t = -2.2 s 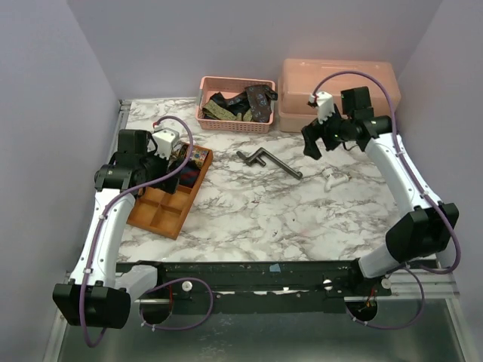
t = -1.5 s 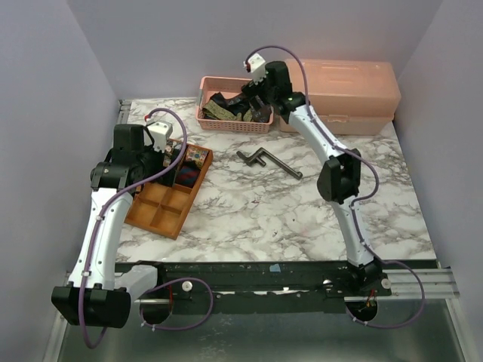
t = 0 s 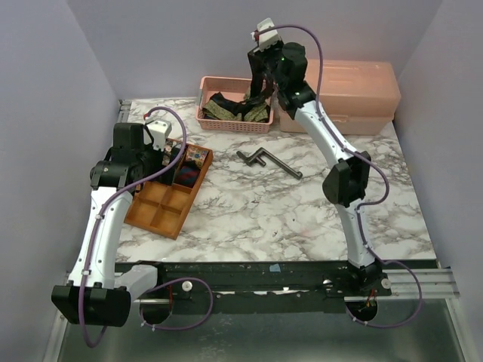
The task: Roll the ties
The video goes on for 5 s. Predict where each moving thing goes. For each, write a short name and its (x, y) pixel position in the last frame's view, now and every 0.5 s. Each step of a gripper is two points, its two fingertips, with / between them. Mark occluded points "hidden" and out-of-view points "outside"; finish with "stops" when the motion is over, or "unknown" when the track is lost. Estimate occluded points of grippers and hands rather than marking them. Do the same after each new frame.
dark patterned tie: (257, 89) (270, 67) (297, 84) (319, 139) (321, 132) (330, 137) (341, 137) (350, 140) (361, 135) (352, 159) (344, 184)
robot's left gripper: (145, 164)/(173, 173) (144, 158)/(173, 167) (159, 146)/(186, 158) (190, 171)/(208, 190) (258, 201)/(267, 224) (319, 193)/(326, 219) (319, 211)/(320, 219) (269, 208)/(273, 225) (291, 196)/(305, 212) (274, 207)/(275, 209) (235, 205)/(236, 207)
robot's right gripper: (266, 38)/(266, 38) (276, 11)/(276, 11) outside (328, 85)/(328, 85) (347, 85)/(347, 85) (363, 97)/(363, 97) (392, 102)/(392, 102) (392, 122)/(392, 122) (389, 105)/(389, 105) (398, 93)/(398, 93) (392, 154)/(392, 154)

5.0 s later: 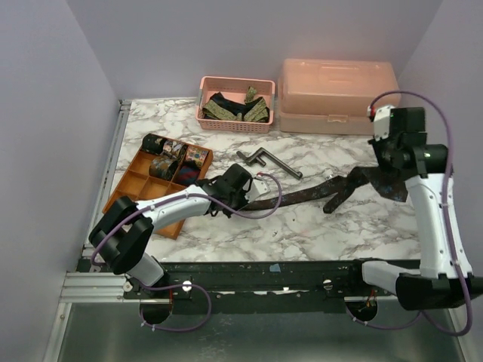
dark patterned tie: (343, 186) (331, 196) (322, 204) (305, 211) (304, 211) (303, 211) (299, 211) (293, 212) (298, 205) stops
robot's left gripper: (234, 206)/(235, 208) (217, 205)/(218, 207) (204, 201)/(204, 202) (208, 192)/(210, 198) (215, 177)/(222, 199) (219, 173)/(226, 196) (217, 172)/(225, 194) (218, 176)/(226, 198) (247, 179)/(252, 201) (249, 179)/(253, 201) (235, 181)/(238, 200)
robot's right gripper: (389, 162)/(389, 162) (386, 185)/(386, 185) (392, 208)/(392, 208) (384, 195)/(400, 194) (375, 206)/(397, 193) (362, 217)/(375, 197) (359, 221)/(360, 221) (339, 228)/(339, 228) (334, 212)/(342, 214) (357, 201)/(367, 197) (359, 221)/(367, 219)

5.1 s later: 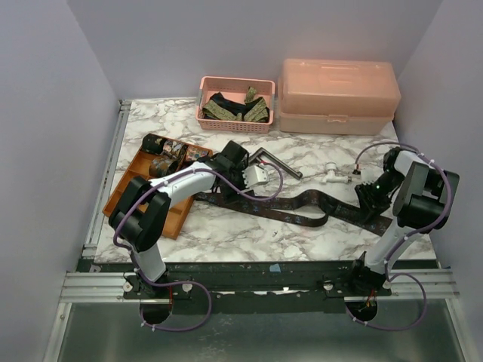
dark patterned tie: (302, 204) (304, 205) (305, 206) (306, 206) (306, 206) (304, 206) (305, 205) (305, 203) (306, 203) (310, 210) (313, 216)
robot's left gripper: (233, 182)/(237, 200) (226, 192)/(228, 208) (240, 188)/(240, 199) (240, 198)/(239, 212) (226, 179)/(233, 198) (201, 171)/(214, 185) (201, 172)/(214, 185) (200, 166)/(216, 184) (201, 153)/(217, 174) (204, 156)/(218, 175) (221, 190)/(223, 214)
robot's right gripper: (364, 221)/(371, 220) (389, 205)/(394, 200) (353, 193)/(358, 187) (321, 214)/(325, 208) (298, 211)/(302, 203) (293, 214)/(295, 209) (293, 201)/(293, 201) (294, 203)/(296, 196) (295, 207)/(301, 188) (290, 206)/(293, 197) (295, 216)/(296, 208)

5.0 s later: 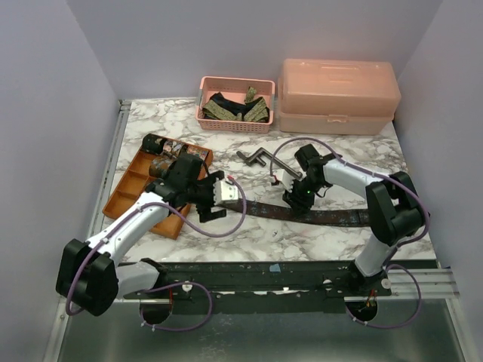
dark patterned tie: (313, 216) (316, 216) (318, 216) (321, 216) (324, 212) (328, 207) (331, 201) (326, 200) (321, 199) (334, 203) (333, 203)
robot's left gripper: (222, 191)/(223, 215) (262, 192)/(257, 216) (265, 205)/(261, 221) (262, 207)/(260, 220) (255, 195)/(254, 217) (251, 184)/(255, 205) (245, 178)/(253, 197) (238, 169)/(249, 187) (239, 177)/(249, 195) (238, 176)/(249, 196) (229, 168)/(244, 186)
robot's right gripper: (295, 216)/(297, 208) (340, 197)/(353, 189) (388, 207)/(408, 207) (394, 212)/(414, 213) (389, 218)/(407, 220) (400, 218)/(400, 218) (411, 187)/(411, 187) (387, 184)/(387, 184) (359, 196)/(359, 196) (377, 199)/(378, 199) (376, 184)/(390, 183)

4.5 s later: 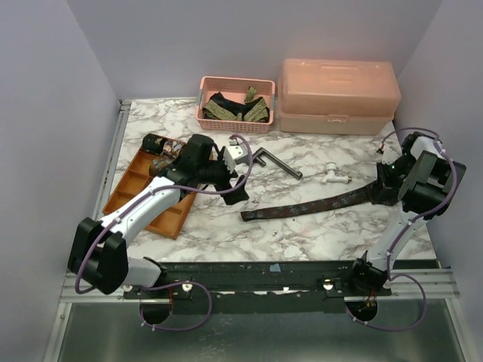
robot's left gripper: (238, 176)/(249, 197) (230, 168)/(245, 186) (204, 164)/(222, 171) (194, 173)/(212, 178) (193, 176)/(211, 180) (191, 169)/(209, 174) (180, 164)/(200, 169) (178, 173)/(198, 179) (178, 176)/(198, 182) (177, 180)/(197, 187) (177, 181)/(197, 188)
robot's right gripper: (377, 199)/(377, 199) (376, 185)/(390, 184) (317, 193)/(325, 178) (286, 219)/(287, 200) (278, 209)/(278, 199) (262, 196)/(267, 176) (238, 163)/(253, 151) (234, 193)/(243, 193) (234, 202)/(241, 206) (233, 205)/(241, 212) (236, 198)/(243, 204)

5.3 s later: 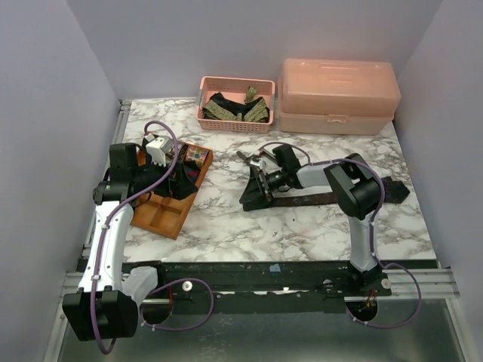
robot's left gripper: (177, 181)/(198, 187) (179, 179)/(199, 185) (179, 175)/(199, 180) (181, 173)/(200, 178) (182, 174)/(201, 178) (187, 173)/(205, 179) (192, 174)/(210, 181) (204, 174)/(221, 187) stops
robot's right gripper: (240, 202)/(246, 209) (260, 193)/(265, 200) (266, 199)/(270, 209) (280, 194)/(283, 202) (287, 196)/(291, 206) (302, 185)/(304, 194) (305, 190)/(307, 199) (309, 179)/(314, 184) (312, 186)/(317, 195) (309, 194)/(313, 204) (308, 191)/(310, 203)

